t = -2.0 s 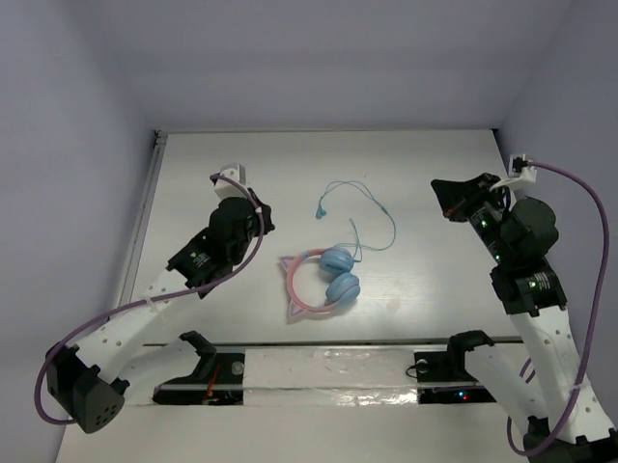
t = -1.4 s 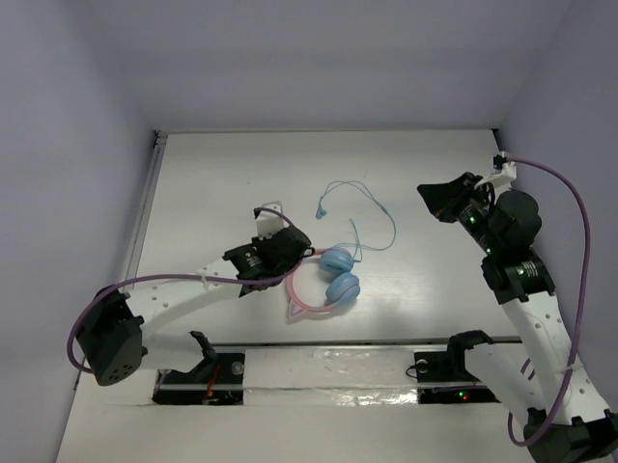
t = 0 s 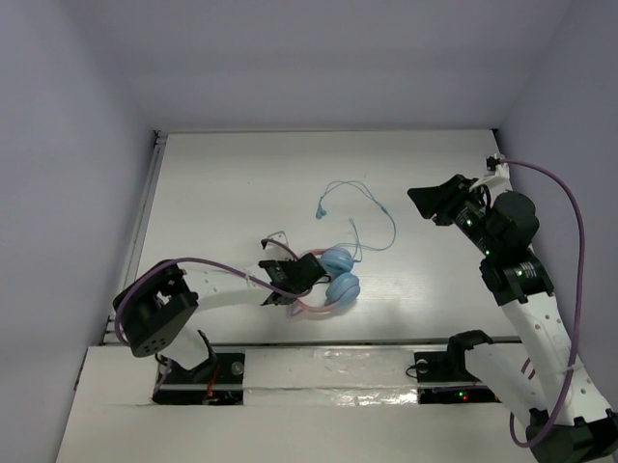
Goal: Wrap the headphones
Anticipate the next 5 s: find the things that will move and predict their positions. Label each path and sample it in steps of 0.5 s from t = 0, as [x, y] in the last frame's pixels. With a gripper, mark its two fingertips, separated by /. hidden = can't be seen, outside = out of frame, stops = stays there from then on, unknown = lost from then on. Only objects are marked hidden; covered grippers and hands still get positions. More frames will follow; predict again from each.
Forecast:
pink and blue cat-ear headphones: [322, 282] [314, 267] [289, 176] [292, 139] [299, 120] [301, 119] [290, 138] [278, 156] [313, 175] [309, 205] [326, 237]
thin light blue cable: [359, 214] [358, 212] [351, 193] [340, 191] [341, 186] [342, 186] [329, 203] [316, 220] [325, 236] [342, 225] [344, 222]
robot's left gripper: [287, 286]/[294, 284] [277, 271]/[280, 270] [242, 173]/[247, 173] [245, 128]/[249, 128] [253, 109]/[257, 110] [261, 111]/[264, 111] [255, 162]/[257, 160] [256, 179]/[258, 177] [276, 181]/[279, 180] [267, 197]/[271, 198] [292, 220]/[295, 221]
robot's right gripper: [409, 189]/[418, 190] [409, 189]/[409, 189] [363, 185]/[375, 179] [344, 203]/[354, 192] [336, 202]/[348, 192] [329, 209]/[329, 208] [320, 224]/[320, 224] [298, 248]/[298, 248] [299, 230]/[299, 230] [329, 192]/[329, 192] [341, 186]/[341, 186]

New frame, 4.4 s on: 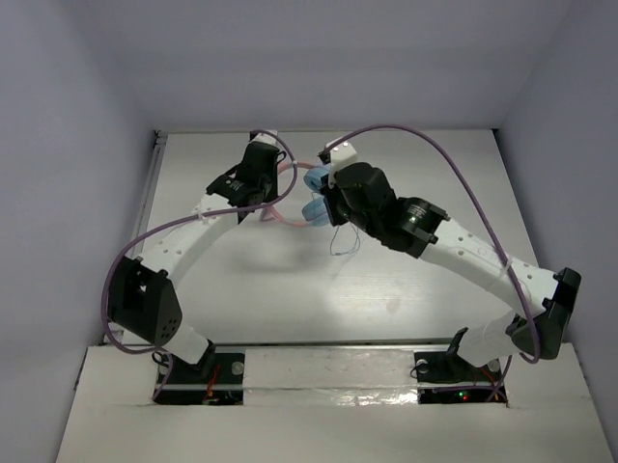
pink and blue cat-ear headphones: [301, 194] [328, 234] [319, 245] [314, 243] [320, 246] [320, 226] [316, 208] [311, 187] [307, 166] [304, 154] [300, 157]
thin light blue cable: [342, 227] [342, 222] [350, 223] [350, 220] [350, 220] [346, 221] [348, 213] [346, 196] [344, 182] [341, 174] [336, 171]
robot's left gripper: [267, 190]/[270, 190] [295, 215]/[298, 217] [285, 227]/[289, 229] [286, 225]/[289, 226] [289, 226]/[292, 228] [283, 207]/[287, 208] [284, 188]/[287, 189] [274, 168]/[277, 169] [272, 150]/[276, 150] [255, 133]/[259, 132] [266, 149]/[269, 148]
robot's right gripper: [325, 199]/[325, 199] [333, 187]/[333, 187] [364, 186]/[365, 186] [373, 185]/[378, 184] [369, 195]/[374, 194] [369, 197]/[374, 196] [365, 191]/[370, 191] [357, 185]/[362, 185] [350, 206]/[355, 206] [349, 205]/[354, 205] [327, 196]/[344, 196]

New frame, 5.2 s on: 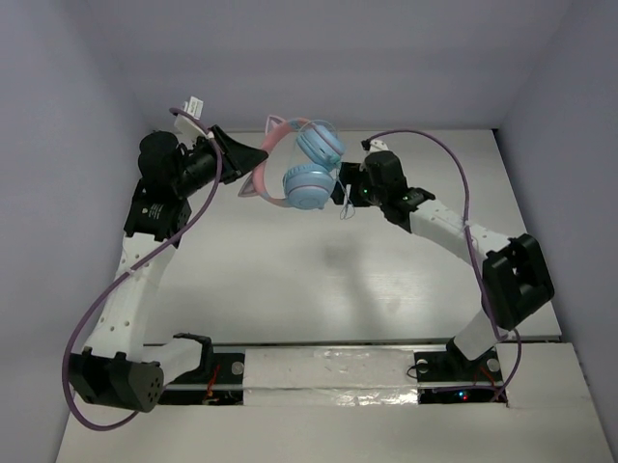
pink and blue cat-ear headphones: [297, 164] [285, 158] [284, 161] [284, 172] [285, 178] [286, 180] [288, 180] [283, 160] [267, 129] [279, 152] [303, 180]
thin light blue cable: [331, 171] [322, 174] [321, 172] [318, 184] [318, 192] [325, 193] [324, 175] [313, 185] [294, 186] [287, 188] [304, 192]
robot's left gripper: [263, 153]/[266, 152] [248, 150]/[251, 148] [247, 157]/[250, 155] [246, 171]/[250, 169] [247, 172]/[251, 170] [250, 174]/[253, 173] [253, 178]/[257, 177] [244, 158]/[248, 156] [226, 138]/[229, 135] [237, 156]/[241, 153] [270, 174]/[275, 173]
robot's right gripper: [332, 192]/[353, 193] [345, 198]/[372, 200] [378, 172]/[378, 172] [348, 170]/[355, 164] [323, 194]/[331, 186] [349, 153]/[349, 153] [365, 132]/[365, 132] [347, 209]/[347, 209] [331, 242]/[331, 242] [311, 223]/[311, 223] [303, 187]/[303, 187]

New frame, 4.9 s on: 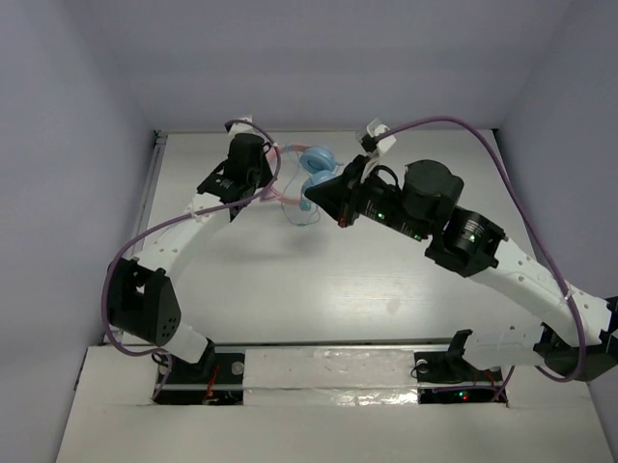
pink and blue cat-ear headphones: [302, 175] [306, 201] [313, 225] [319, 235] [320, 241] [329, 243] [348, 253] [339, 235] [328, 216] [326, 175] [323, 178]
thin light blue cable: [302, 192] [309, 194] [323, 193] [327, 197] [338, 202] [347, 201] [356, 205] [358, 205] [349, 204] [339, 185] [340, 183]
robot's left gripper: [263, 171]/[268, 170] [268, 194]/[273, 193] [276, 211]/[281, 211] [287, 221]/[292, 222] [284, 226]/[288, 227] [291, 234]/[296, 235] [314, 238]/[318, 240] [309, 216]/[313, 217] [293, 195]/[297, 196] [287, 152]/[291, 152] [284, 154]/[288, 154]
robot's right gripper: [305, 191]/[305, 191] [318, 156]/[318, 156] [327, 118]/[327, 118] [334, 106]/[334, 106] [366, 109]/[366, 109] [368, 101]/[368, 101] [365, 110]/[365, 110] [390, 143]/[390, 143] [376, 180]/[376, 180] [353, 210]/[370, 211] [369, 214]/[379, 209]

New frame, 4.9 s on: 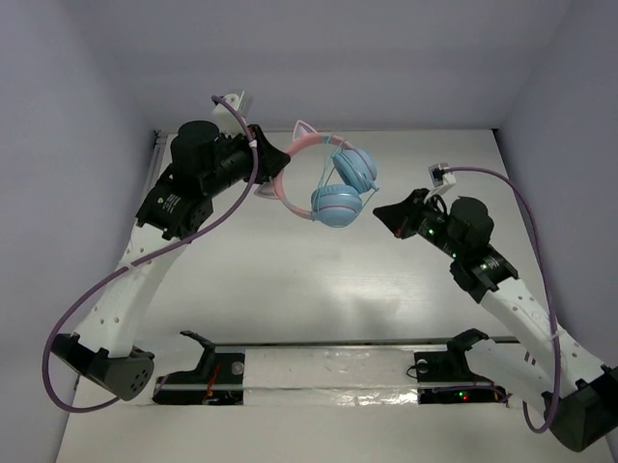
pink and blue cat-ear headphones: [323, 178] [323, 177] [322, 178] [322, 174] [314, 177] [309, 189] [311, 212] [312, 232] [313, 242] [312, 240] [308, 238]
thin light blue cable: [341, 182] [339, 185] [338, 186] [338, 183] [329, 192] [319, 205] [316, 222] [317, 236] [319, 242] [318, 240] [315, 239]
robot's left gripper: [284, 155]/[289, 155] [282, 151]/[287, 152] [282, 154]/[287, 155] [281, 151]/[286, 152] [272, 165]/[276, 164] [265, 189]/[269, 186] [272, 210]/[275, 207] [279, 236]/[283, 234] [280, 243]/[284, 241] stops
robot's right gripper: [373, 210]/[373, 210] [357, 206]/[373, 197] [319, 223]/[327, 212] [318, 219]/[318, 218] [317, 237]/[317, 237] [300, 250]/[300, 250] [291, 257]/[291, 258] [294, 251]/[295, 251] [294, 242]/[303, 251] [293, 235]/[302, 247] [301, 231]/[302, 247]

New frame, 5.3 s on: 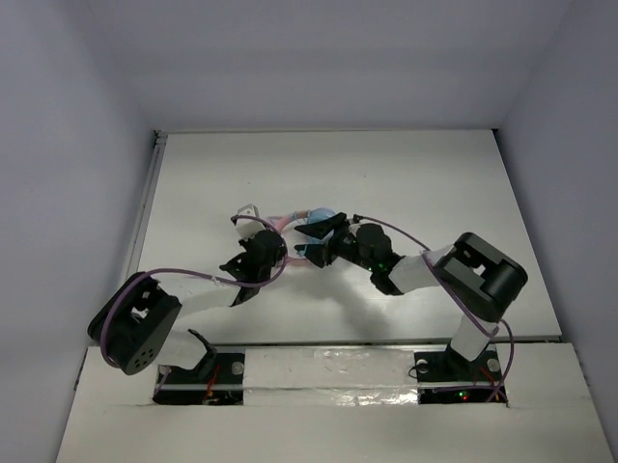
pink and blue cat-ear headphones: [305, 237] [312, 228] [321, 246] [323, 247] [325, 245] [322, 250] [320, 245] [317, 265] stops
thin light blue cable: [313, 238] [318, 227] [328, 246] [331, 248] [333, 246] [330, 250] [329, 247] [325, 266] stops
robot's left gripper: [274, 239]/[278, 238] [280, 236]/[284, 234] [291, 244]/[295, 243] [291, 237]/[295, 236] [292, 238]/[295, 236] [287, 244]/[290, 243] [281, 232]/[284, 231] [282, 225]/[284, 224] [274, 230]/[275, 229] [237, 227]/[251, 223] [201, 208]/[226, 201]
robot's right gripper: [296, 226]/[296, 243] [303, 213]/[308, 222] [296, 232]/[312, 247] [298, 226]/[320, 245] [291, 232]/[319, 245] [289, 247]/[319, 255] [289, 233]/[319, 243] [294, 229]/[325, 238] [355, 218]/[355, 218] [370, 255]/[379, 257] [438, 217]/[457, 224]

